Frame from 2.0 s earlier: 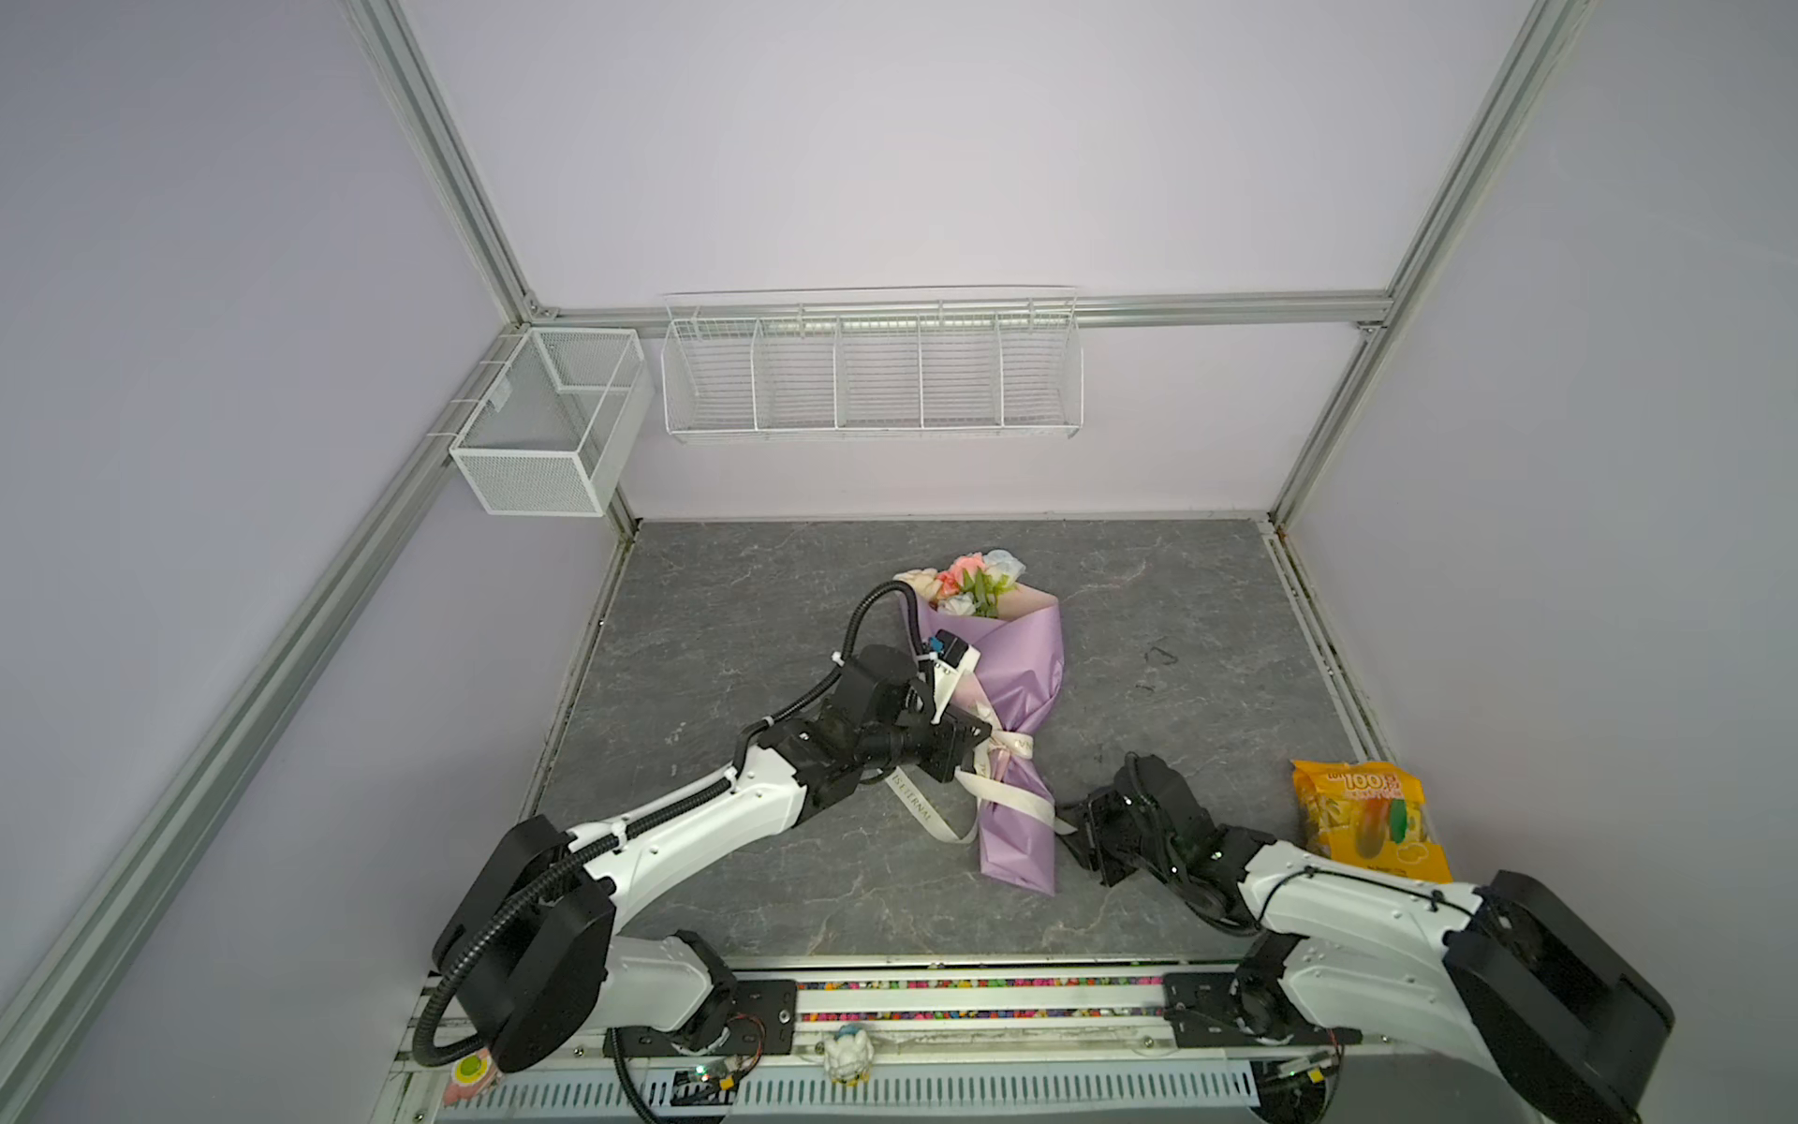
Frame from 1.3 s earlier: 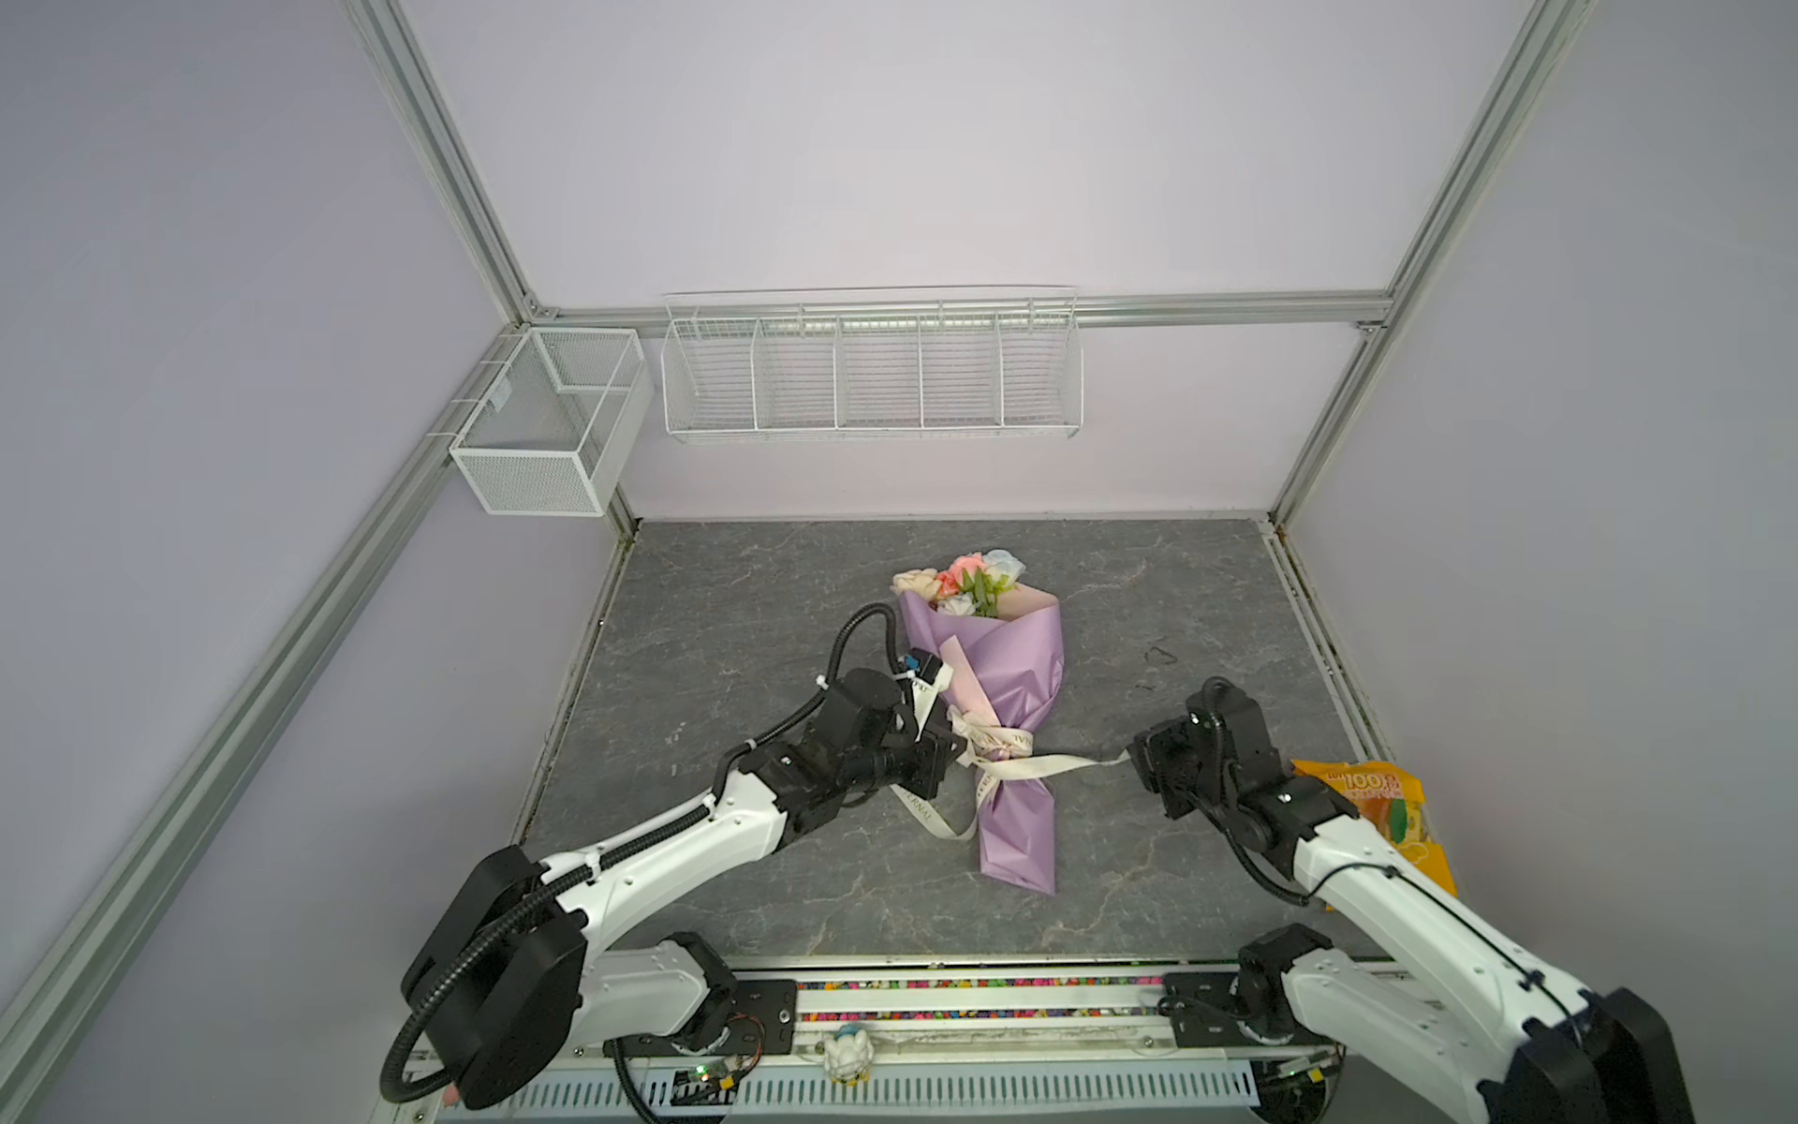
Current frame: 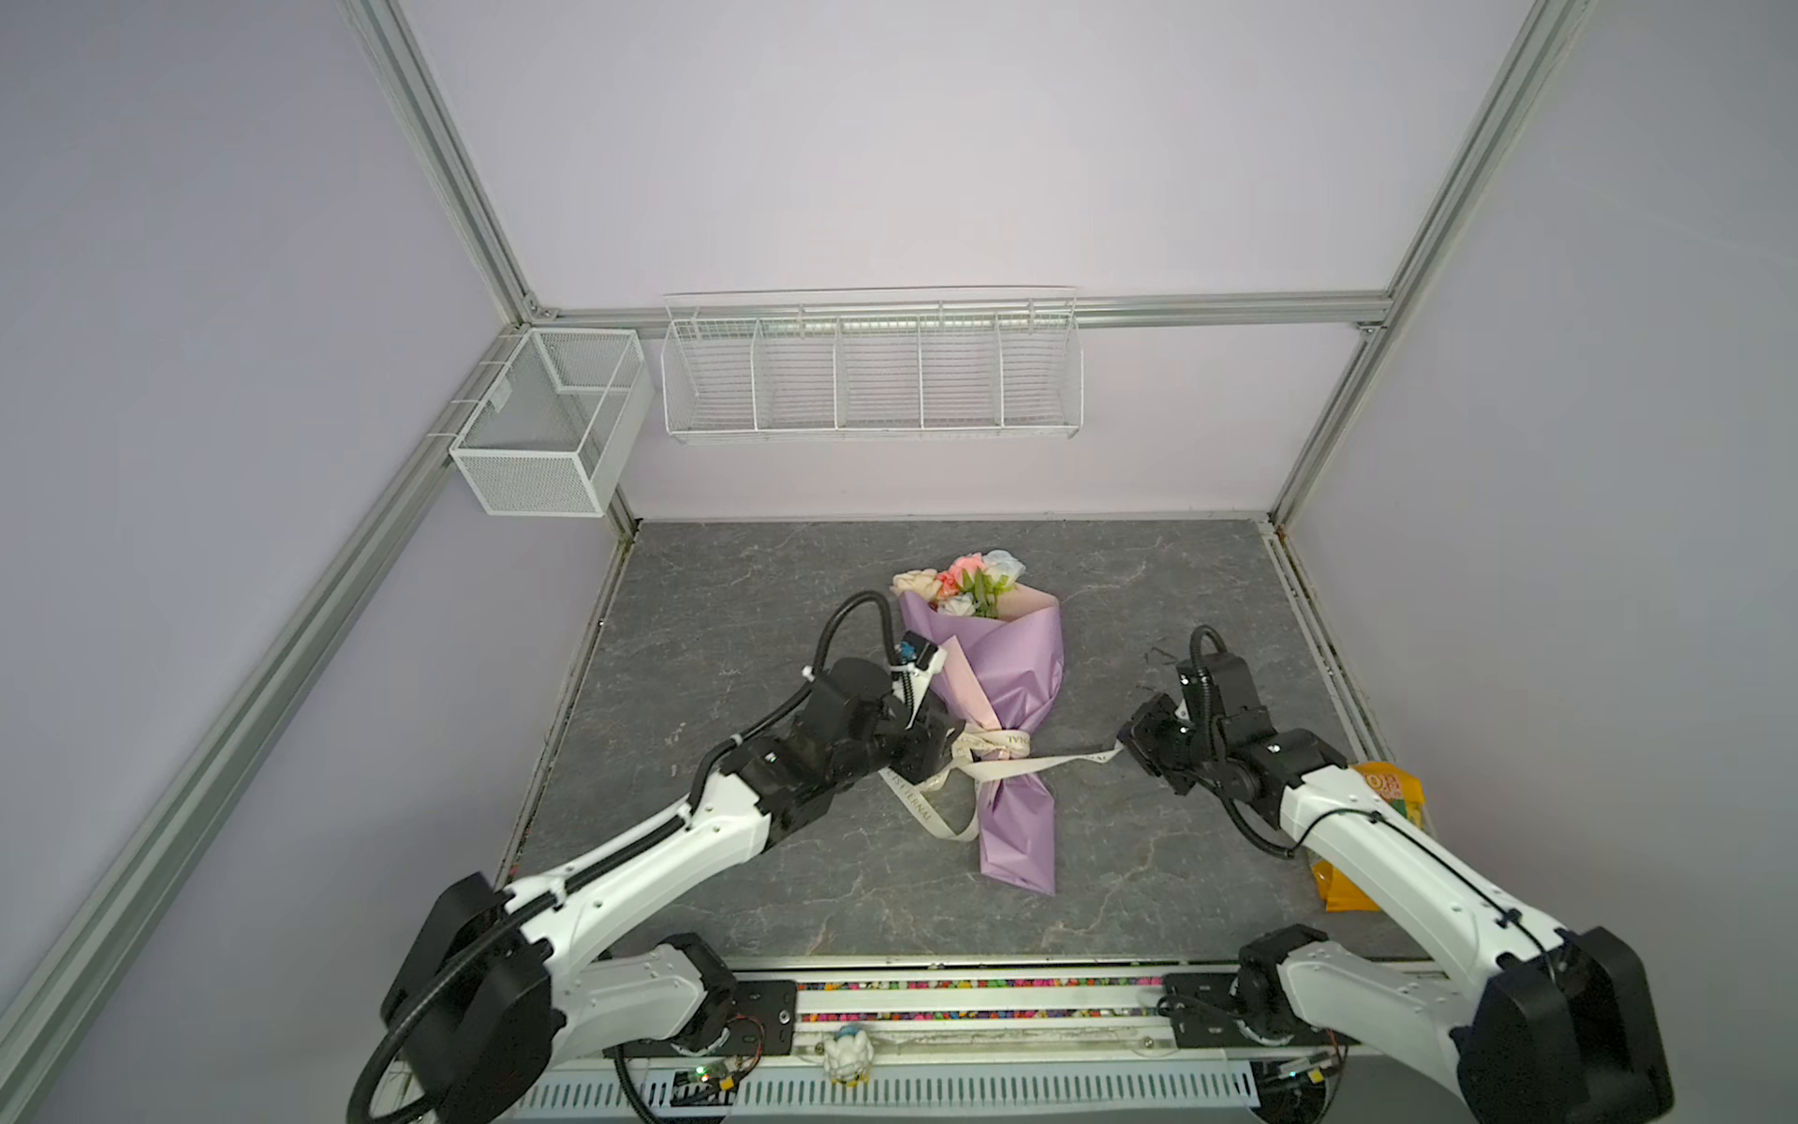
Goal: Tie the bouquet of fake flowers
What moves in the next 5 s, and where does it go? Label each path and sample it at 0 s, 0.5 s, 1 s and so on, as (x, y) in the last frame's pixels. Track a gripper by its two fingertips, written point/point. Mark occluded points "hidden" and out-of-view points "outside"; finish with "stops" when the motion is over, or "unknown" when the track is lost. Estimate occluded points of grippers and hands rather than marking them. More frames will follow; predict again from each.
left gripper: (961, 736)/(950, 756) (983, 746)/(968, 762) (998, 748)/(981, 762) (1003, 747)/(986, 762) (1005, 747)/(989, 762) (1007, 756)/(991, 770) (1015, 767)/(998, 781) (1016, 767)/(1000, 781) (1016, 767)/(1002, 780) (1023, 764)/(1009, 776) (1030, 761)/(1016, 772)
right gripper: (1115, 739)/(1118, 750) (1113, 739)/(1116, 750) (1113, 739)/(1115, 750) (1113, 736)/(1115, 747) (1113, 731)/(1115, 742) (1101, 714)/(1103, 724) (1078, 709)/(1080, 718) (1037, 738)/(1039, 750) stops

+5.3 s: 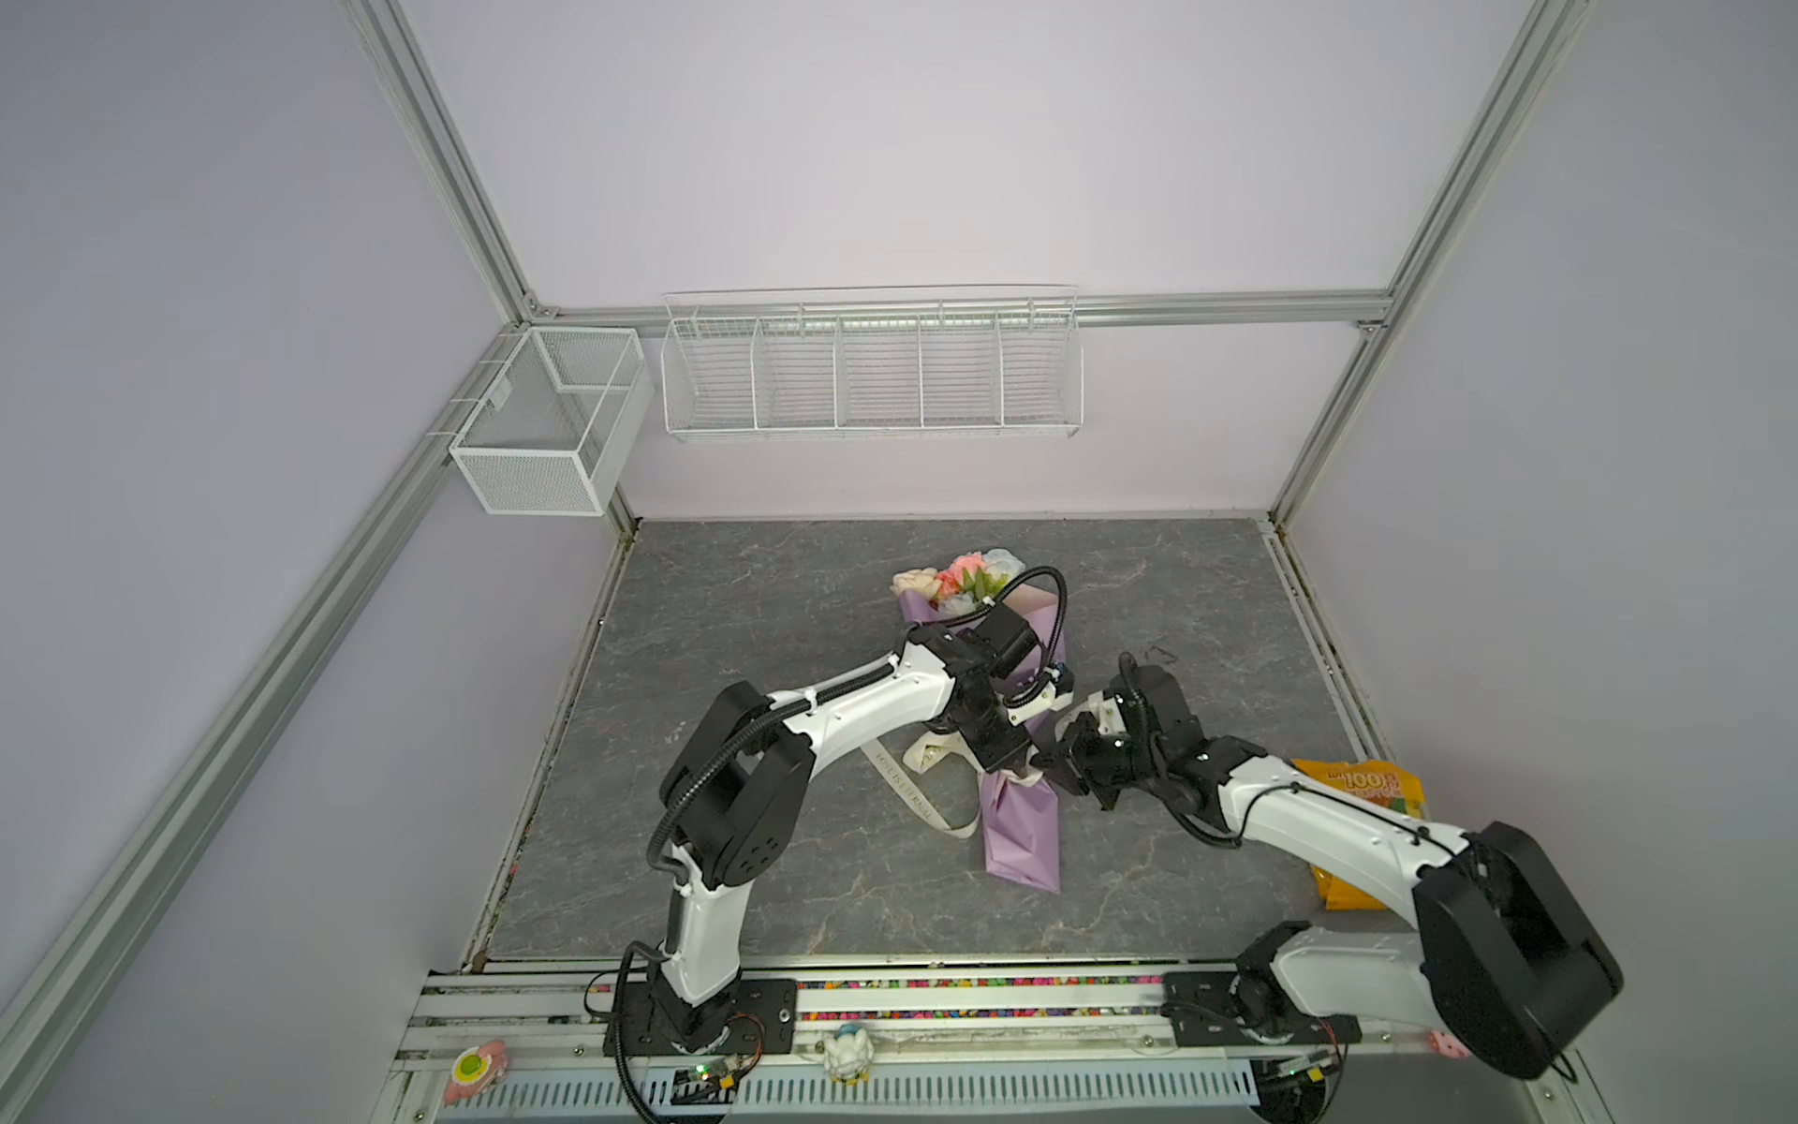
left gripper: (1034, 759)/(1020, 770) (1034, 757)/(1020, 768) (1034, 756)/(1020, 767) (1032, 750)/(1018, 762) (1029, 741)/(1015, 755) (1025, 736)/(1011, 750) (1028, 733)/(1011, 747) (1023, 731)/(1006, 745) (1003, 734)/(988, 747) (961, 742)/(951, 755) (936, 749)/(931, 763)
right gripper: (1037, 753)/(1039, 764) (1037, 753)/(1039, 764) (1037, 753)/(1039, 764) (1038, 753)/(1040, 765) (1039, 753)/(1042, 767) (1056, 733)/(1062, 742) (1042, 745)/(1048, 759) (1028, 733)/(1034, 745) (1037, 723)/(1042, 735) (1046, 717)/(1052, 728) (1055, 719)/(1060, 730)

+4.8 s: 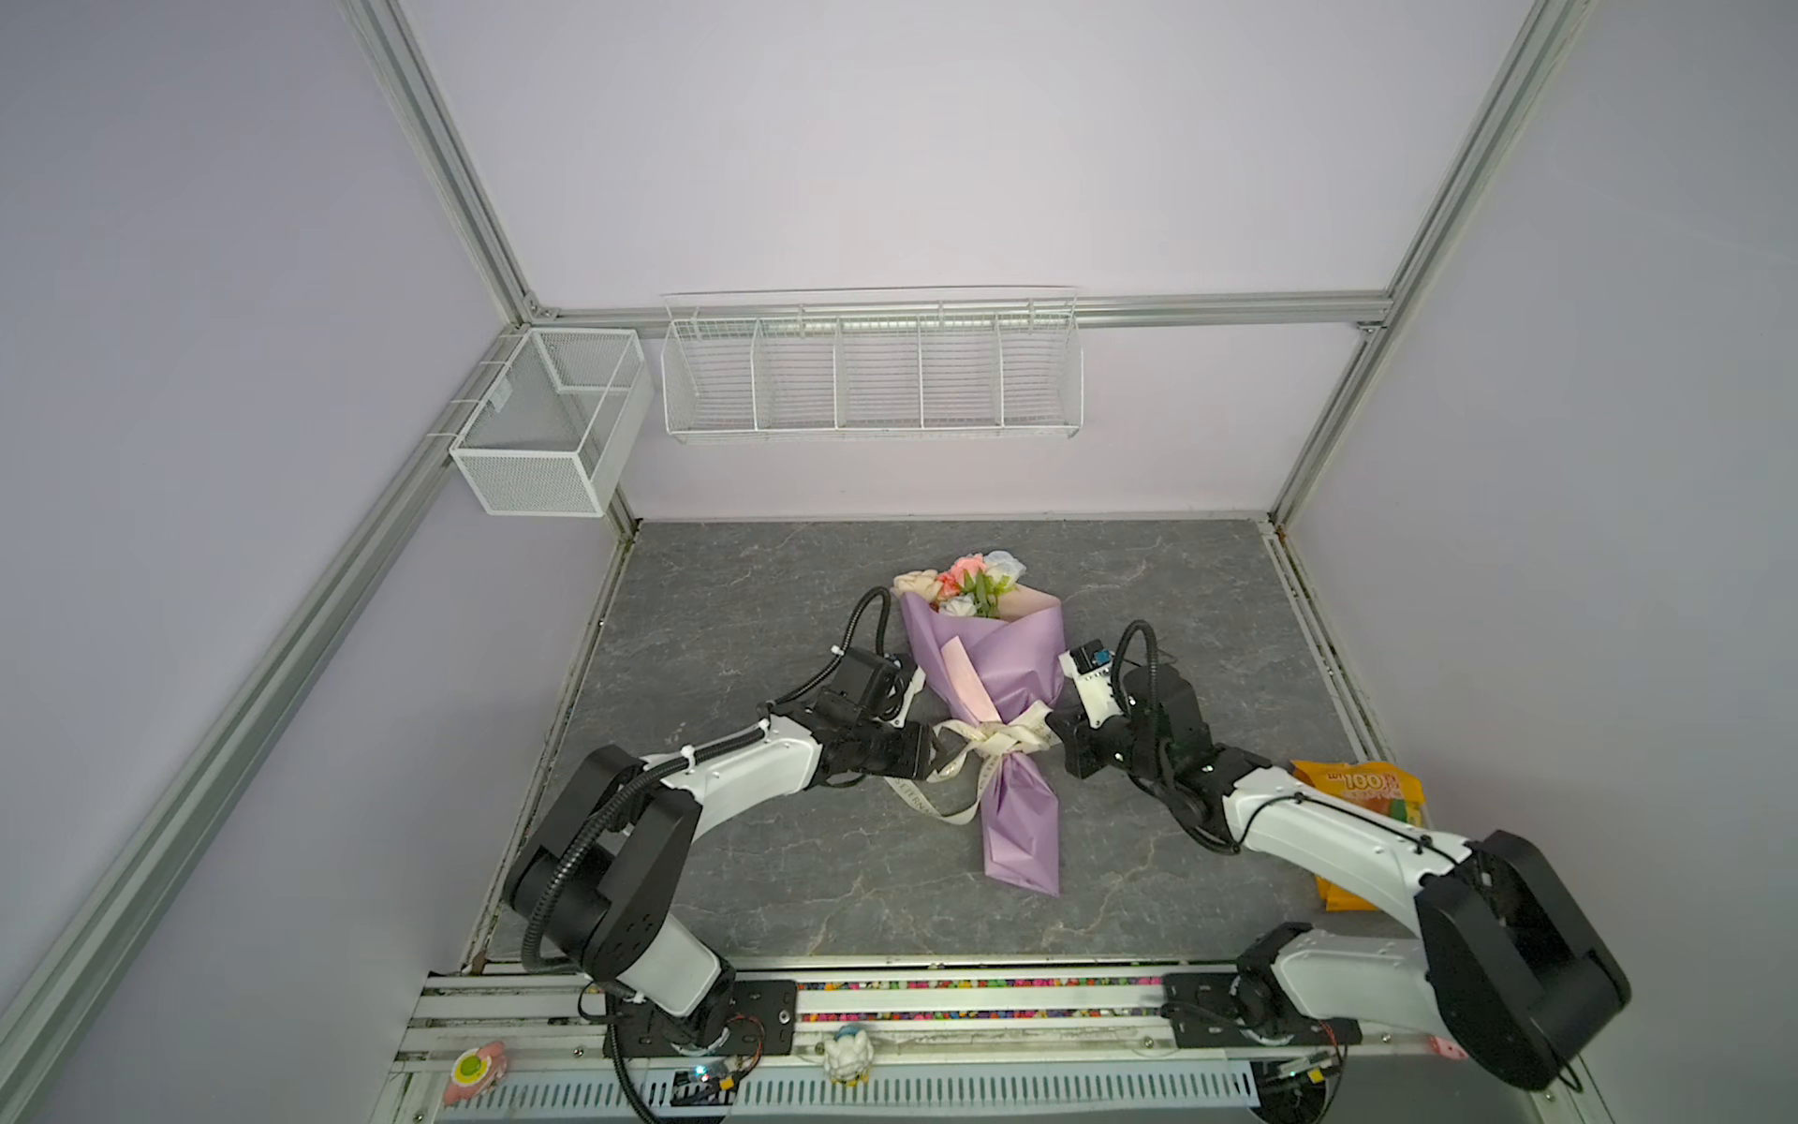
right gripper: (1048, 717)/(1053, 728) (1066, 722)/(1070, 734) (1085, 727)/(1086, 741) (1080, 736)/(1080, 751) (1042, 750)/(1042, 767) (1030, 768)/(1032, 781) (1028, 775)/(1031, 786) (1033, 791)/(1036, 801) (1039, 820)/(1044, 830) (1051, 792)/(1058, 803) (1061, 738)/(1069, 752)

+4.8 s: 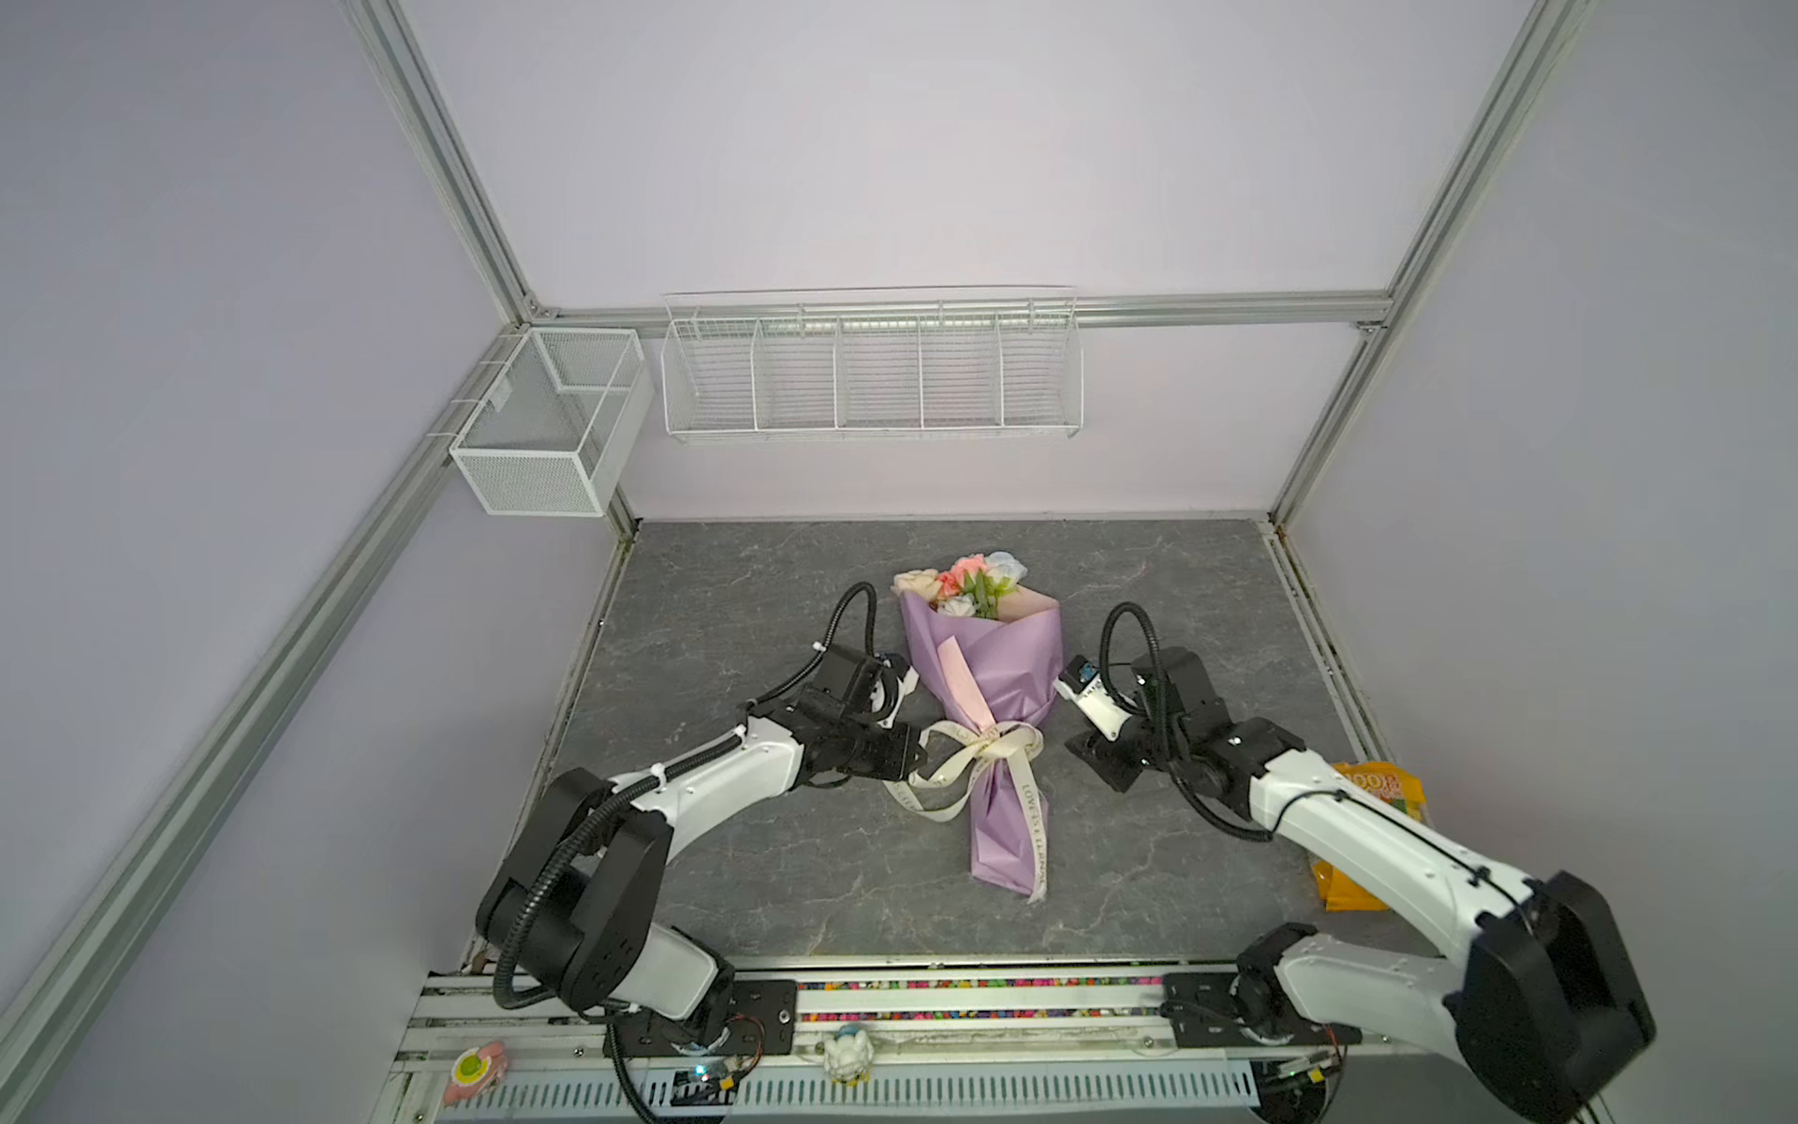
right gripper: (1068, 739)/(1076, 750) (1048, 737)/(1056, 755) (1036, 730)/(1044, 749) (1039, 722)/(1045, 739) (1048, 718)/(1054, 732) (1039, 722)/(1045, 737) (1020, 728)/(1025, 742) stops

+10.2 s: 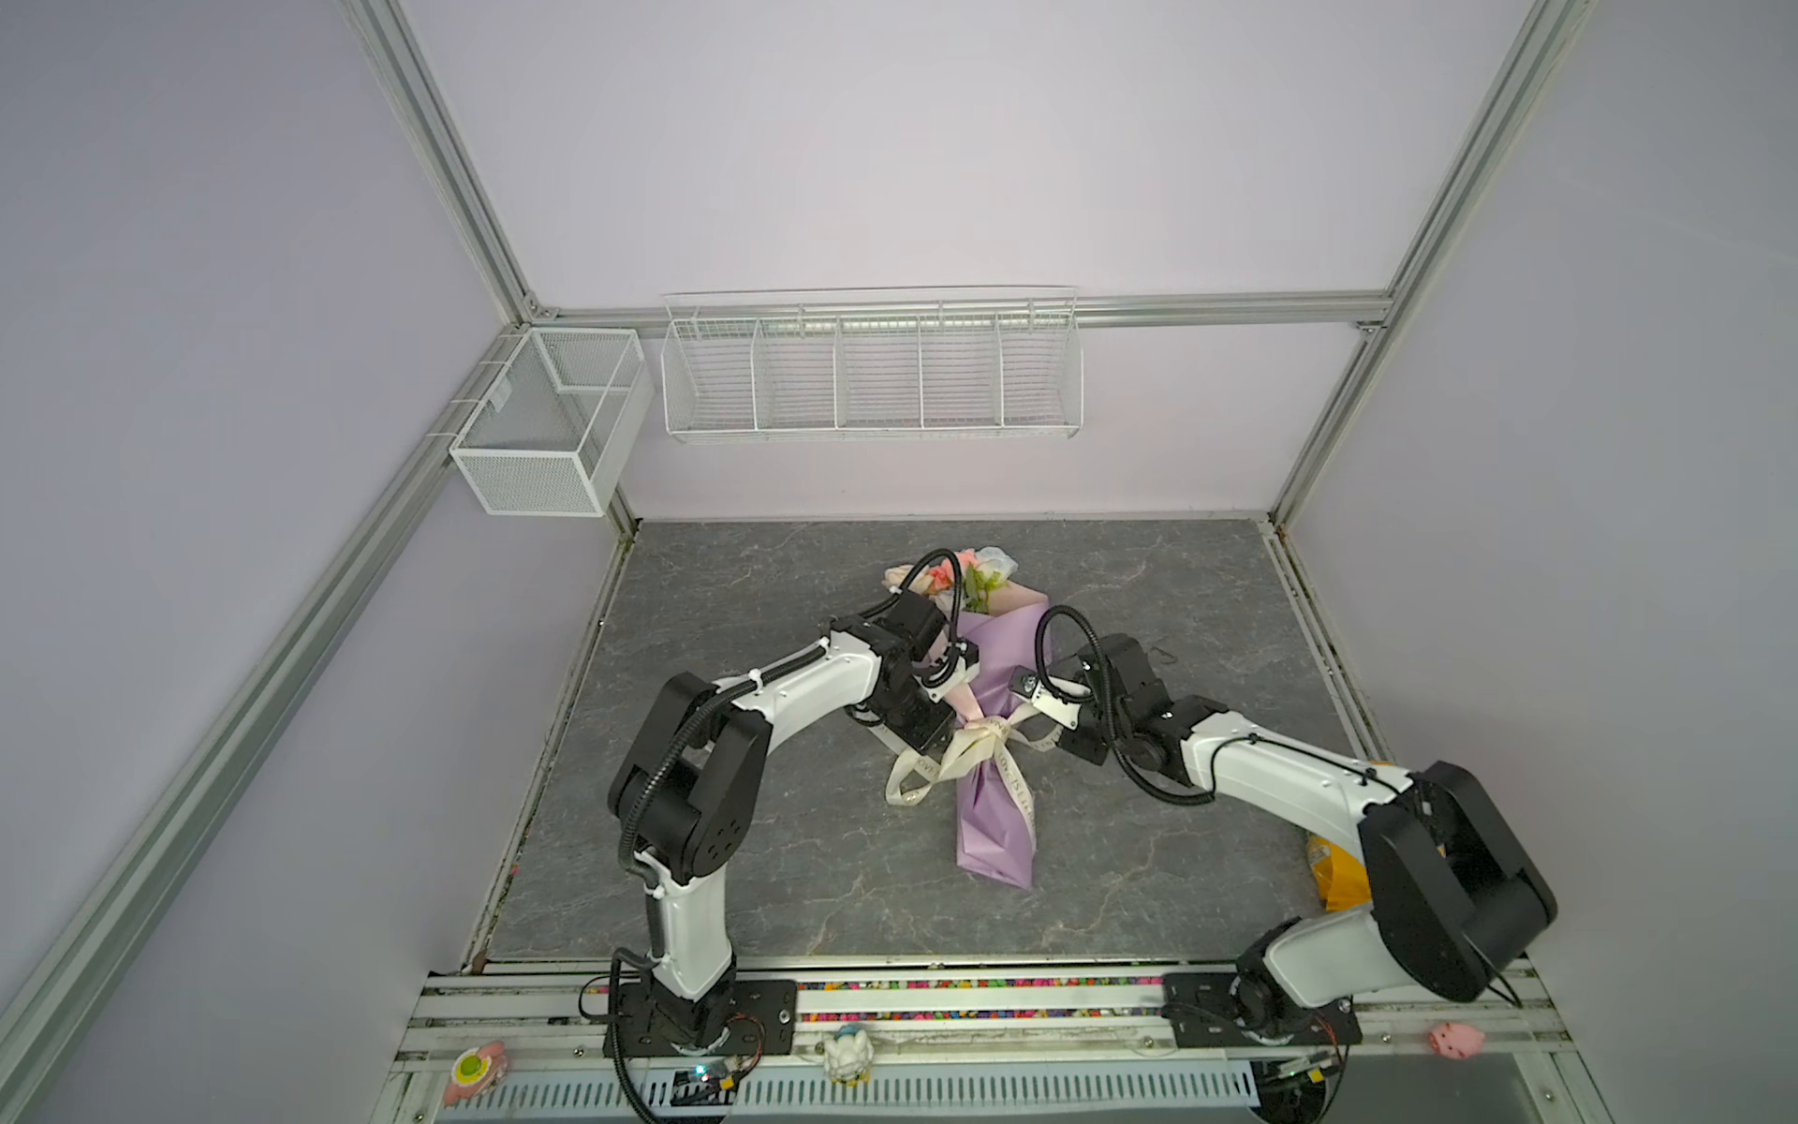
purple-wrapped flower bouquet: (978, 694) (973, 694) (967, 694) (957, 694) (949, 694) stops
left gripper: (950, 736)/(935, 756) (939, 739)/(926, 756) (925, 743)/(914, 757) stops
right gripper: (1031, 714)/(1037, 728) (1034, 714)/(1040, 728) (1039, 714)/(1044, 728) (1050, 717)/(1055, 731) (1061, 715)/(1067, 730) (1069, 708)/(1078, 726) (1056, 700)/(1066, 718) (957, 698)/(962, 711) (934, 697)/(940, 708) (928, 683)/(934, 694) (921, 673)/(926, 682)

